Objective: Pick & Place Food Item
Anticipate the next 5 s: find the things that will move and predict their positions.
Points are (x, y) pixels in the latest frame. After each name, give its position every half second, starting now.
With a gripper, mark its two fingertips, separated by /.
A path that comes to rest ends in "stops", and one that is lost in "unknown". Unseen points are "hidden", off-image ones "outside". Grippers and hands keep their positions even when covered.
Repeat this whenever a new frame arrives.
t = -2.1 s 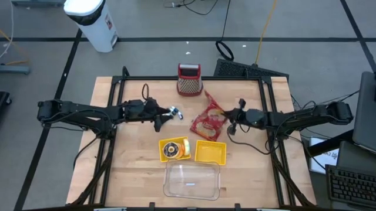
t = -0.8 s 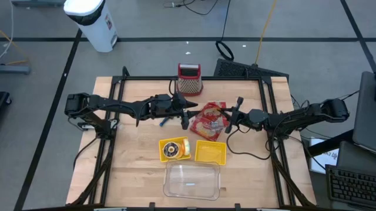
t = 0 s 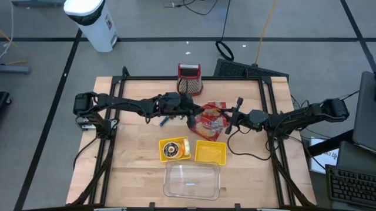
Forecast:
red food packet: (211, 115) (200, 122) (196, 165) (194, 178) (194, 179) (195, 179) (195, 180) (197, 182) stops
robot's left gripper: (203, 108)/(204, 110) (192, 118)/(192, 118) (187, 160)/(187, 160) (187, 175)/(187, 175) (189, 177)/(191, 177) (189, 175)/(194, 178) (191, 168)/(196, 171) (194, 173)/(197, 177) (177, 151)/(177, 160) (172, 149)/(173, 158) (167, 128)/(167, 135)
robot's right gripper: (217, 110)/(217, 109) (224, 99)/(228, 95) (228, 100)/(232, 95) (233, 98)/(237, 93) (234, 97)/(238, 93) (233, 99)/(237, 94) (233, 99)/(237, 94) (233, 99)/(237, 94) (233, 99)/(237, 94) (220, 113)/(223, 108) (221, 126)/(222, 120)

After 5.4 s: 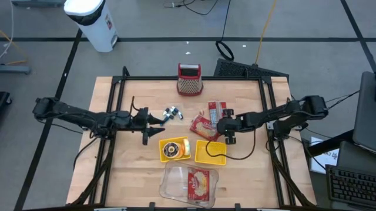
red food packet: (219, 114) (217, 110) (216, 109) (216, 107) (216, 106) (216, 104) (218, 103) (219, 99) (217, 96) (214, 95) (213, 99)
robot's left gripper: (165, 123)/(165, 129) (166, 123)/(167, 129) (166, 121)/(167, 127) (167, 112)/(169, 119) (175, 107)/(177, 115) (180, 104)/(182, 112) (205, 111)/(207, 120) (211, 111)/(213, 120) (210, 108)/(213, 117) (207, 99)/(211, 107) (206, 98)/(210, 105)
robot's right gripper: (222, 129)/(222, 124) (221, 125)/(220, 122) (220, 118)/(220, 118) (212, 114)/(212, 114) (209, 103)/(209, 103) (221, 94)/(221, 94) (224, 91)/(224, 91) (224, 88)/(224, 88) (220, 86)/(220, 86) (218, 88)/(218, 88) (219, 96)/(219, 96)

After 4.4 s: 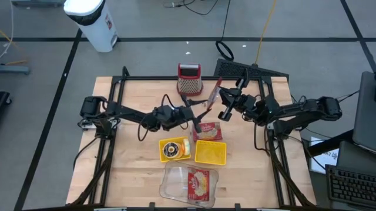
red food packet: (214, 94) (213, 98) (210, 102) (203, 100) (195, 108) (185, 150) (183, 178) (189, 186) (189, 183) (192, 181) (192, 188)
robot's left gripper: (208, 100)/(212, 109) (206, 98)/(210, 106) (207, 103)/(208, 105) (198, 102)/(198, 102) (180, 105)/(180, 105) (172, 155)/(172, 155) (168, 178)/(168, 178) (174, 182)/(174, 182) (175, 181)/(175, 181) (179, 178)/(179, 180) (179, 174)/(180, 182)
robot's right gripper: (218, 87)/(218, 87) (220, 94)/(220, 94) (216, 97)/(216, 97) (216, 96)/(217, 94) (225, 98)/(233, 92) (226, 102)/(233, 98) (218, 110)/(224, 105) (217, 115)/(222, 110) stops

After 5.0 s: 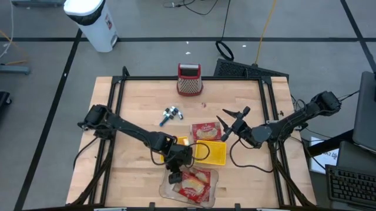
red food packet: (206, 131) (206, 131) (206, 131) (206, 131) (205, 132) (203, 133) (202, 134) (205, 127) (207, 120) stops
robot's left gripper: (179, 174)/(180, 182) (183, 158)/(183, 167) (180, 138)/(179, 148) (173, 115)/(174, 123) (173, 113)/(175, 121) (173, 114)/(174, 122) (173, 114)/(174, 122) (173, 114)/(174, 122) (173, 112)/(175, 120) (173, 108)/(175, 115) (172, 107)/(175, 114)
robot's right gripper: (217, 116)/(222, 110) (217, 116)/(222, 110) (211, 122)/(214, 115) (218, 117)/(221, 113) (222, 127)/(226, 124) (215, 130)/(219, 127) (217, 127)/(218, 125) (214, 121)/(214, 121) (214, 104)/(214, 104) (214, 107)/(214, 106) (209, 131)/(208, 122)

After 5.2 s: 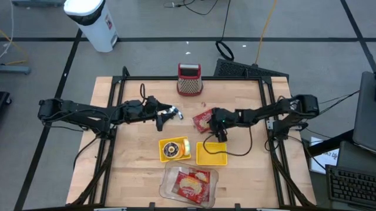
red food packet: (208, 120) (208, 120) (203, 112) (200, 106) (205, 98) (199, 118) (197, 120) (196, 120) (196, 113) (194, 96) (194, 88)
robot's left gripper: (172, 107)/(175, 114) (172, 107)/(175, 114) (172, 106)/(175, 113) (172, 102)/(175, 109) (182, 101)/(185, 105) (191, 98)/(193, 100) (198, 104)/(201, 107) (201, 107)/(202, 108) (200, 97)/(200, 97) (192, 83)/(192, 83) (195, 81)/(195, 81)
robot's right gripper: (208, 131)/(207, 123) (210, 126)/(209, 124) (206, 116)/(206, 116) (204, 111)/(204, 111) (205, 106)/(205, 106) (202, 125)/(202, 125) (199, 127)/(199, 127) (199, 126)/(199, 126) (199, 124)/(199, 122) (202, 120)/(204, 117) (192, 117)/(193, 111)

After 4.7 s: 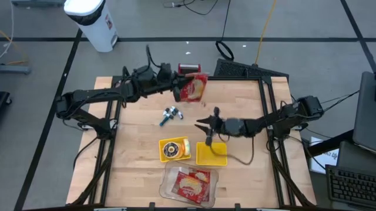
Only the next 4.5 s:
red food packet: (193, 87) (195, 89) (197, 91) (193, 92) (192, 95) (193, 98) (193, 106) (201, 116) (204, 117) (203, 114)
robot's left gripper: (193, 78)/(194, 78) (195, 83)/(195, 84) (193, 83)/(193, 83) (188, 82)/(188, 82) (188, 86)/(189, 87) (189, 86)/(189, 86) (189, 86)/(190, 89) (188, 98)/(189, 101) (189, 121)/(189, 125) (190, 114)/(191, 117)
robot's right gripper: (195, 125)/(196, 122) (193, 114)/(193, 106) (195, 108)/(196, 100) (194, 110)/(194, 103) (196, 108)/(197, 99) (196, 110)/(196, 110) (204, 112)/(204, 112) (219, 114)/(219, 114) stops

